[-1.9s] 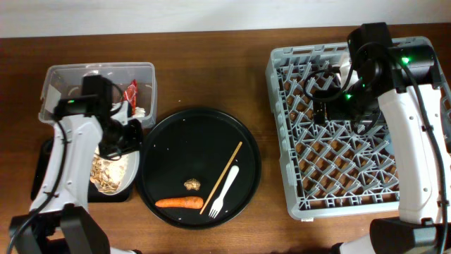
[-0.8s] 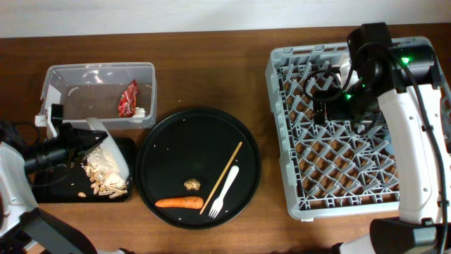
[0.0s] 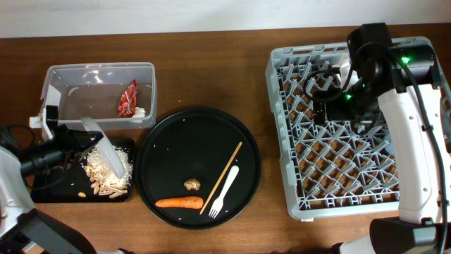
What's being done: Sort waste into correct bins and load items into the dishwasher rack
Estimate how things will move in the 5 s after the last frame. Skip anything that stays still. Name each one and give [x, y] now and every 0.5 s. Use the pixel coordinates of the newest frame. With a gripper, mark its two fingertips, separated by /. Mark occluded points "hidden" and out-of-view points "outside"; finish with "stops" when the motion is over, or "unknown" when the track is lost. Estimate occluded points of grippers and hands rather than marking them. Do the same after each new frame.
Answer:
light grey plate: [103, 147] [107, 141] [119, 141] [169, 146] [206, 151] [212, 153] [212, 153] [211, 154] [213, 150] [262, 101] [351, 58]
robot's left gripper: [102, 134]/[102, 134] [103, 131]/[103, 131] [116, 134]/[116, 134] [205, 138]/[205, 138] [227, 156]/[235, 159] [145, 140]/[173, 136] [117, 148]/[149, 137] stops
robot's right gripper: [315, 119]/[355, 120] [315, 120]/[355, 120] [315, 120]/[355, 120] [315, 120]/[355, 120] [315, 120]/[355, 120] [277, 123]/[315, 117] [226, 150]/[253, 144] [227, 157]/[246, 154] [236, 159]/[237, 159] [309, 86]/[309, 86] [375, 93]/[375, 93]

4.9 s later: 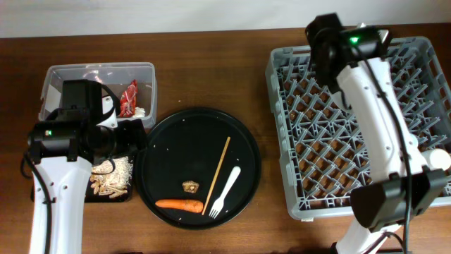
light grey plate: [356, 53] [331, 78] [332, 92] [335, 94] [328, 93] [318, 93] [314, 92] [314, 92] [314, 92] hidden hidden
white plastic fork: [225, 192] [225, 192] [225, 192] [225, 192] [225, 192] [225, 192] [225, 192] [225, 192] [225, 192] [269, 162] [304, 142]
robot's right gripper: [380, 84]/[380, 84] [326, 103]/[339, 104] [347, 99]/[386, 111] [382, 99]/[383, 99] [339, 104]/[341, 105] [317, 123]/[326, 124] [228, 175]/[239, 175] [219, 196]/[229, 197] [224, 195]/[228, 195] [251, 160]/[252, 160] [306, 134]/[308, 133]

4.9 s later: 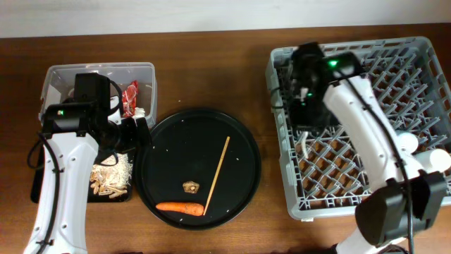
white plastic fork: [304, 138] [305, 161] [307, 175] stops
wooden chopstick: [216, 176] [216, 176] [216, 176] [216, 176] [216, 176] [217, 175] [218, 174] [242, 164] [279, 158] [302, 157] hidden
robot's right gripper: [304, 129]/[306, 129] [301, 148]/[305, 147] [268, 127]/[274, 126] [227, 153]/[236, 151] [205, 180]/[224, 180] [218, 179]/[225, 180] [212, 173]/[219, 174] [242, 171]/[242, 171] [302, 140]/[302, 140] [290, 158]/[317, 156] [298, 184]/[330, 181]

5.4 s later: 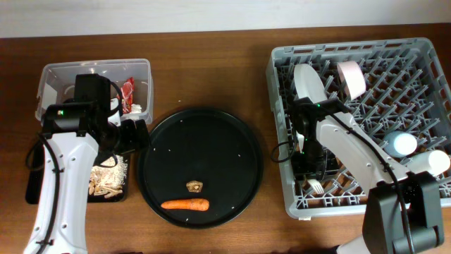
white plastic fork: [305, 175] [308, 188] stops
orange carrot: [185, 205] [185, 205] [185, 205] [185, 205] [185, 205] [185, 208] [185, 203] [180, 196] [176, 188] [110, 163] [89, 178]
brown food lump: [195, 186] [195, 186] [195, 186] [195, 186] [195, 186] [195, 186] hidden hidden [191, 176] stops
small pink bowl: [351, 80] [344, 84] stops
robot's left gripper: [111, 156]/[148, 143] [111, 156]/[148, 143] [111, 156]/[147, 143] [114, 155]/[151, 144] [164, 202]/[194, 181] [174, 217]/[199, 193] [179, 216]/[203, 196] [183, 209]/[195, 199] [174, 195]/[183, 189] [108, 162]/[116, 154] [84, 185]/[91, 173]
robot's right gripper: [303, 183]/[318, 182] [313, 184]/[313, 184] [310, 177]/[315, 177] [304, 131]/[344, 131] [321, 133]/[362, 135] stops

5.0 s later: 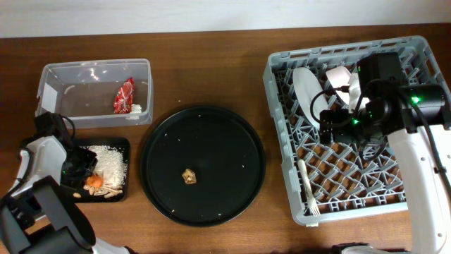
brown food lump: [189, 176] [189, 176] [189, 177] [188, 180] [186, 188] [185, 190] hidden hidden hidden [82, 168] hidden
robot's left gripper: [83, 187]/[91, 172] [90, 174]/[108, 148] [162, 167]/[194, 156] [175, 179]/[196, 173] [183, 176]/[183, 176] [174, 189]/[195, 184] [188, 194]/[188, 194] [139, 164]/[141, 163] [75, 170]/[76, 168] [76, 186]/[86, 172] [101, 161]/[114, 148]

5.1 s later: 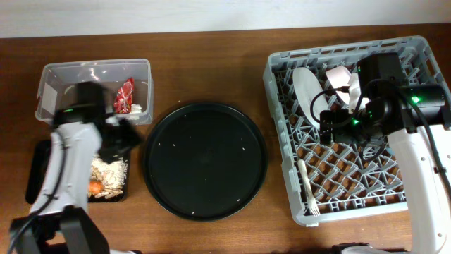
robot's left gripper: [122, 155]/[139, 143] [130, 144]/[165, 139] [105, 156]/[146, 152] [97, 180]/[142, 178] [97, 180]/[142, 178] [98, 180]/[142, 178] [98, 180]/[142, 178] [98, 180]/[142, 178] [98, 180]/[142, 178] [95, 181]/[138, 176] [105, 158]/[144, 154]
robot's right gripper: [321, 134]/[362, 136] [316, 127]/[356, 129] [328, 141]/[371, 141] [328, 177]/[369, 177] [330, 181]/[372, 181] [325, 158]/[365, 156] [314, 153]/[352, 149] [311, 156]/[349, 151] stops

